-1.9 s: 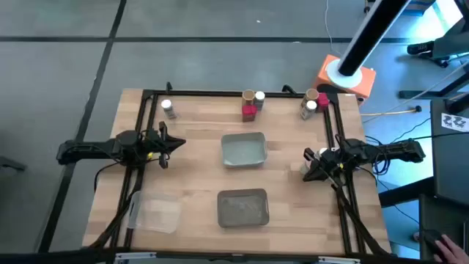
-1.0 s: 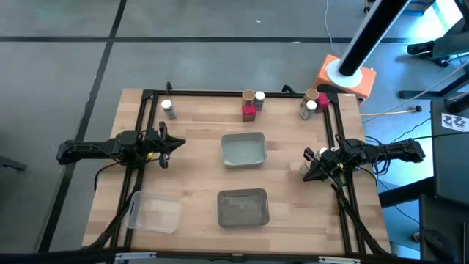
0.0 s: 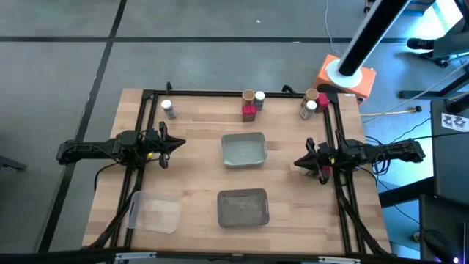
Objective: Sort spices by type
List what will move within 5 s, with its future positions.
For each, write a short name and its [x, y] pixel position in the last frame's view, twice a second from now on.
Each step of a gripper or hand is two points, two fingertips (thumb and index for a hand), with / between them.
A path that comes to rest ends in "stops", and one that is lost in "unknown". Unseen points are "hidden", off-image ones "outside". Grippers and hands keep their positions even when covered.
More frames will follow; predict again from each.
robot's left gripper: [185, 141]/[185, 142] [185, 141]/[185, 142] [185, 141]/[185, 141] [181, 133]/[181, 133] [172, 109]/[172, 109] [169, 84]/[169, 84] [171, 80]/[171, 80] [161, 77]/[168, 81] [161, 86]/[170, 92] [161, 98]/[170, 105] [163, 100]/[171, 107]
robot's right gripper: [294, 164]/[294, 163] [294, 164]/[294, 163] [293, 150]/[293, 149] [299, 134]/[299, 133] [302, 128]/[302, 128] [304, 124]/[305, 123] [304, 124]/[305, 123] [301, 128]/[302, 127] [300, 131]/[300, 130] stops

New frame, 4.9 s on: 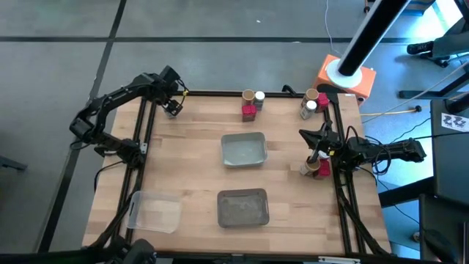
white-capped spice jar: [169, 109] hidden hidden [190, 106] [219, 120] [236, 136] [242, 145] [237, 145] stops
robot's left gripper: [163, 99]/[171, 106] [166, 105]/[173, 112] [165, 108]/[170, 114] [181, 99]/[186, 106] [215, 113]/[218, 122] [236, 132]/[237, 141] [235, 136]/[236, 145] [230, 136]/[231, 144] [228, 139]/[230, 148] [229, 137]/[231, 146] [231, 132]/[233, 141]

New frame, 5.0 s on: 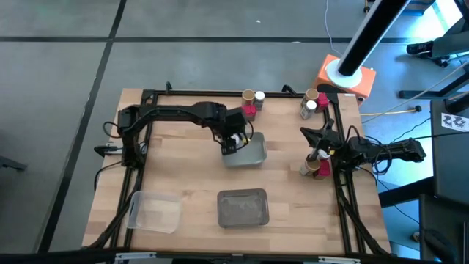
robot's left gripper: [231, 133]/[233, 142] [231, 127]/[232, 137] [223, 113]/[226, 123] [219, 96]/[222, 107] [220, 101]/[223, 111] stops
robot's right gripper: [301, 129]/[301, 128] [300, 129]/[301, 129] [301, 128]/[302, 127] [305, 115]/[305, 114] [304, 91]/[305, 90] [312, 76]/[313, 75] [312, 90]/[322, 83] [307, 92]/[319, 84] [307, 95]/[318, 89] stops

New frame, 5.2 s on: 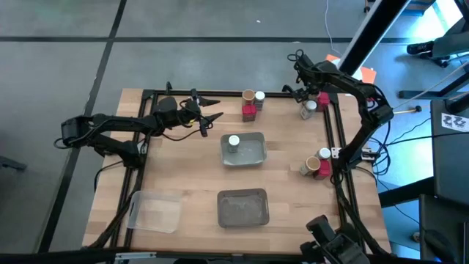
gold-lidded spice jar: [309, 99] [304, 101] [301, 102] [301, 102] [301, 101] [297, 103] [276, 120] [265, 153] [256, 184] [254, 198] [254, 200]
robot's left gripper: [221, 102]/[223, 113] [221, 102]/[223, 113] [221, 103]/[223, 113] [221, 103]/[223, 113] [221, 103]/[223, 113] [221, 103]/[223, 113] [221, 103]/[223, 114] [221, 105]/[224, 115] [226, 120]/[227, 131] [227, 136]/[227, 148] [227, 139]/[227, 150]
robot's right gripper: [305, 99]/[316, 93] [299, 95]/[310, 89] [298, 98]/[308, 90] [296, 103]/[308, 93] [297, 105]/[305, 98] [293, 103]/[300, 94] [276, 128]/[281, 116] [269, 161]/[271, 147] [262, 189]/[262, 174] [258, 203]/[259, 188] [257, 208]/[259, 194]

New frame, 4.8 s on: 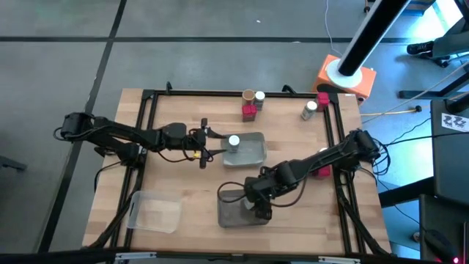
human hand: outside outside outside outside outside outside [303, 262]/[309, 256] [296, 246]/[303, 240] [289, 236]/[294, 230] [287, 236]/[292, 230] [288, 242]/[293, 236]
robot's left gripper: [227, 139]/[227, 150] [227, 139]/[227, 150] [227, 139]/[227, 151] [227, 140]/[227, 151] [227, 140]/[227, 151] [227, 138]/[227, 149] [226, 130]/[227, 142] stops
robot's right gripper: [257, 207]/[259, 192] [257, 207]/[260, 193] [258, 206]/[261, 186] [267, 189]/[270, 170] [269, 158]/[273, 141] [266, 124]/[270, 109] [266, 105]/[272, 90] [264, 100]/[270, 86] [258, 103]/[262, 89] [256, 104]/[260, 91] [257, 101]/[259, 93]

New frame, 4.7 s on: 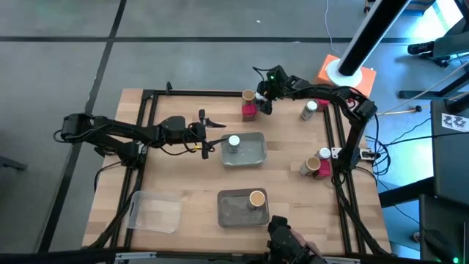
white-capped spice jar: [259, 100] [261, 98] [263, 96] [257, 111] [253, 127] [250, 136] [246, 142] stops
human hand: [286, 236]/[291, 230] [289, 246]/[295, 240] [292, 256]/[298, 251] outside outside outside outside outside outside outside outside
robot's right gripper: [257, 102]/[259, 92] [260, 99]/[262, 91] [262, 98]/[265, 89] [256, 113]/[257, 104] [251, 131]/[251, 121] [248, 141]/[248, 131] [244, 145]/[244, 136] [244, 147]/[244, 138] [245, 147]/[245, 138] [246, 148]/[246, 134] [255, 147]/[255, 131]

